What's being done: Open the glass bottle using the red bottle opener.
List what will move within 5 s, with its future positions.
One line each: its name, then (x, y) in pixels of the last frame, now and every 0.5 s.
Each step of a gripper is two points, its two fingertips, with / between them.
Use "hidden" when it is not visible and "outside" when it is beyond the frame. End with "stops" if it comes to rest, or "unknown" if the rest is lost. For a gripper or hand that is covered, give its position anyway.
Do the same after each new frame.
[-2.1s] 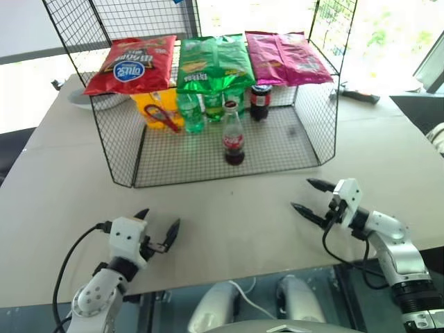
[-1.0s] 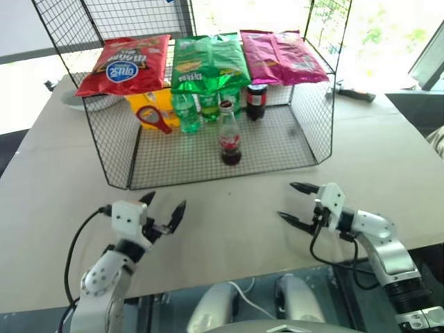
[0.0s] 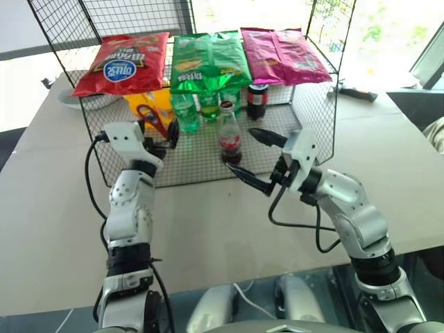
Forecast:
red bottle opener: (151, 119) (154, 117) (159, 114) (170, 119) (195, 138) (215, 150) (222, 154) (230, 158) (257, 142) (272, 124) (273, 121)
left gripper: (142, 120)/(176, 119) (146, 118)/(171, 116) (153, 116)/(167, 114) (166, 122)/(172, 120) (192, 139)/(197, 137) (211, 151)/(216, 149) (216, 154)/(221, 153) (220, 158)/(226, 157) (215, 144)/(226, 150) (214, 123)/(236, 137) (221, 123)/(248, 131)
right gripper: (225, 163)/(248, 130) (226, 164)/(249, 130) (228, 164)/(249, 130) (229, 167)/(250, 133) (230, 177)/(247, 151) (227, 192)/(241, 172) (229, 190)/(239, 177) (230, 188)/(236, 181) (253, 166)/(259, 163) (266, 146)/(274, 142) (267, 142)/(275, 139)

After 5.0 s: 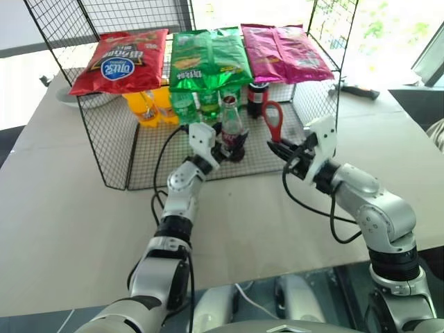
red bottle opener: (273, 121) (275, 118) (278, 113) (275, 112) (273, 112) (270, 112) (268, 113) (260, 116) (240, 129) (230, 144) (228, 145)
glass cola bottle: (232, 131) (229, 138) (228, 161) (228, 169) stops
red bottle cap: (229, 99) (226, 106) (226, 130) (225, 141) (224, 141) stops
left gripper: (221, 123)/(248, 131) (219, 129)/(246, 139) (218, 149)/(247, 165) (217, 155)/(248, 176) (220, 144)/(250, 165) (223, 135)/(252, 157) (223, 135)/(250, 154) (219, 142)/(243, 149) (218, 143)/(241, 150) stops
right gripper: (267, 142)/(275, 139) (268, 138)/(276, 136) (271, 134)/(279, 131) (269, 133)/(277, 130) (268, 133)/(276, 129) (266, 133)/(274, 129) (263, 134)/(272, 131) (258, 135)/(265, 131) (246, 139)/(250, 132) (242, 143)/(242, 135) (239, 145)/(238, 136)

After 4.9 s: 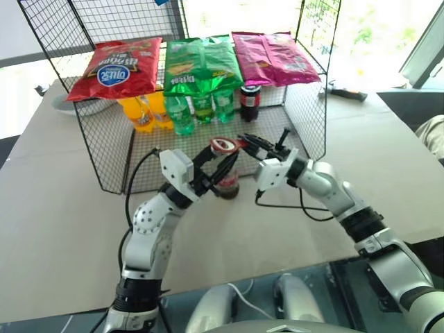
red bottle opener: (228, 145) (228, 145) (229, 141) (229, 139) (230, 138) (232, 137) (240, 126) (248, 115) (252, 128) (260, 148) (274, 175)
red bottle cap: (222, 144) (222, 144) (224, 142) (224, 142) (225, 141) (226, 140) (234, 171) (241, 203) (242, 208) stops
left gripper: (215, 144)/(239, 152) (215, 144)/(239, 151) (217, 143)/(240, 148) (217, 143)/(241, 147) (218, 143)/(242, 147) (219, 142)/(243, 146) (221, 141)/(244, 147) (224, 140)/(245, 147) (223, 148)/(252, 162) (219, 154)/(252, 171) (218, 166)/(246, 184)
right gripper: (239, 144)/(239, 135) (238, 146)/(237, 137) (241, 139)/(241, 130) (242, 135)/(240, 125) (244, 133)/(240, 123) (245, 130)/(241, 121) (252, 122)/(251, 113) (259, 114)/(261, 105) (261, 132)/(262, 123) (264, 162)/(268, 157) (267, 192)/(284, 181)

